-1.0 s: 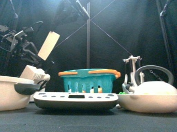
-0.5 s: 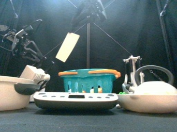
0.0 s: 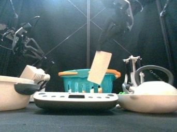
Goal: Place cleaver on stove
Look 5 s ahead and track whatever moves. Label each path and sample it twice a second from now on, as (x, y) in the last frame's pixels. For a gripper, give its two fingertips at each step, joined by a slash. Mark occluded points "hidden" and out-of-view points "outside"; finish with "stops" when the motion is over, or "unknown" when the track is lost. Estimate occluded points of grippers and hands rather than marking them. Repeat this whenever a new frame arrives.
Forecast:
toy cleaver with black handle: (100, 64) (113, 74) (116, 77) (92, 91) (91, 92) (92, 92) (94, 92) (96, 92) (105, 90) (112, 91) (96, 86)
white frying pan: (149, 103) (149, 103) (149, 103) (149, 103) (149, 103) (149, 103) (151, 104) (153, 104) stops
green toy vegetable: (123, 94) (123, 94) (123, 94) (123, 94) (123, 94) (123, 94) (128, 94) (133, 94) (135, 94) stops
right gripper: (100, 42)/(101, 44) (110, 52)/(112, 53) (112, 55)/(114, 55) (110, 56)/(114, 60) (97, 65)/(101, 69) (74, 82)/(78, 82) (77, 86)/(80, 86) (79, 89)/(82, 89) (90, 89)/(92, 89) (97, 91)/(99, 90) (82, 84)/(84, 84)

